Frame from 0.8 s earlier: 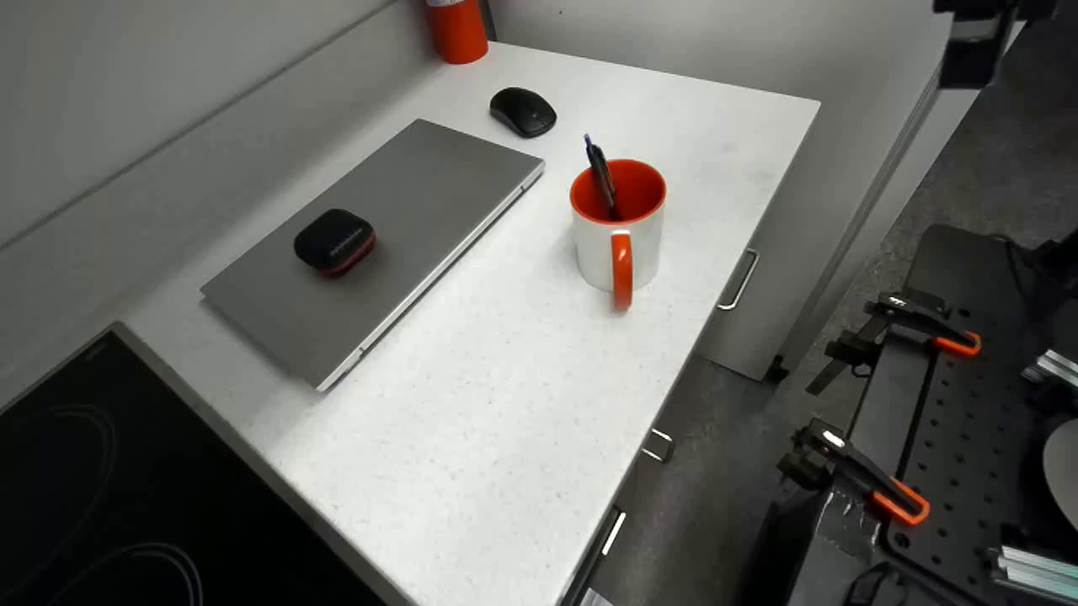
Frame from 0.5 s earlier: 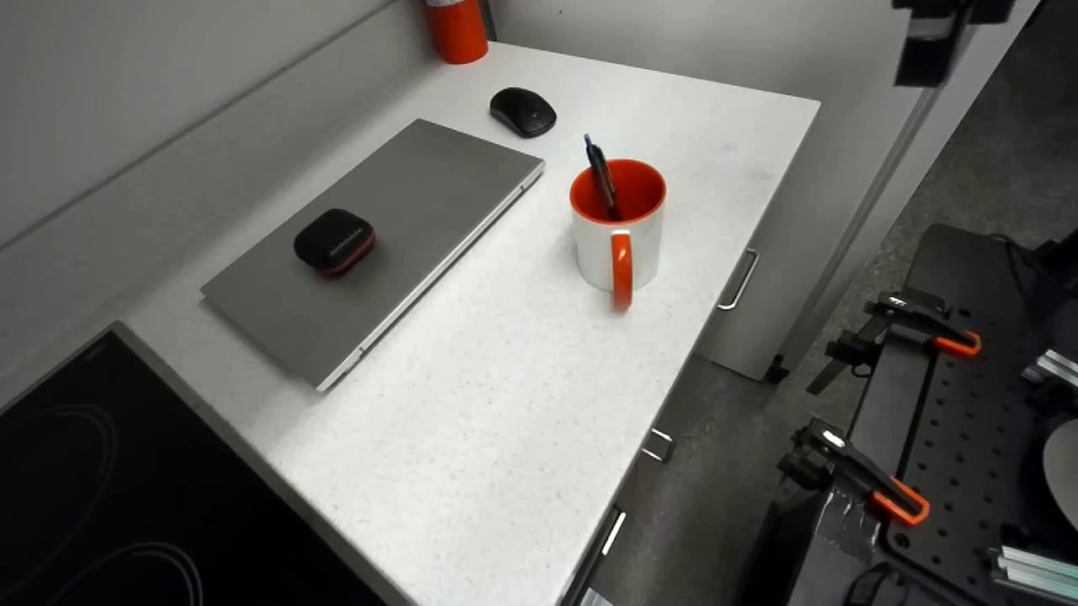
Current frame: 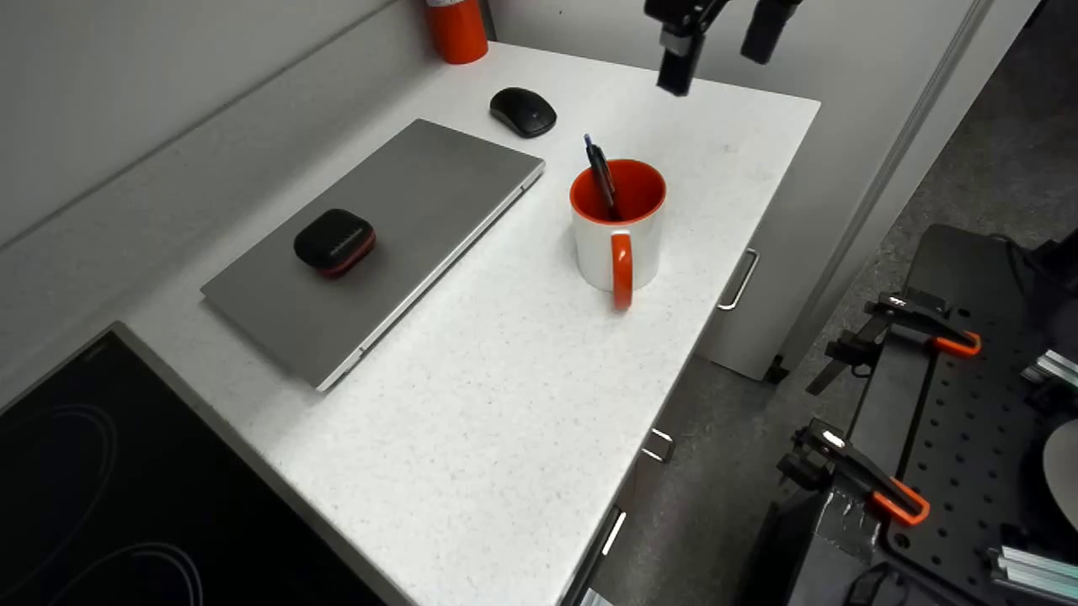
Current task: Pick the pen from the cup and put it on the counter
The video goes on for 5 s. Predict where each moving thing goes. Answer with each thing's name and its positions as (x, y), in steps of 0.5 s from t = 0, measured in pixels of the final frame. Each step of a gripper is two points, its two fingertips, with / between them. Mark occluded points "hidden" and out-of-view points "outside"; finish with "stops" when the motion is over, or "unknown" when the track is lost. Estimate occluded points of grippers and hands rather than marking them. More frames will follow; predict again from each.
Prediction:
black pen: (608, 199) (608, 199) (608, 199) (608, 199) (608, 199) (603, 200) (592, 190) (618, 137) (695, 64) (680, 108) (657, 146)
gripper: (751, 57)/(676, 87) (711, 68)/(634, 96) (696, 90)/(621, 121) (653, 111)/(581, 143) (624, 129)/(552, 158) (595, 155)/(564, 166) (583, 156)/(570, 161) (587, 85)/(573, 89) outside (660, 72)/(648, 80) (635, 89)/(619, 98)

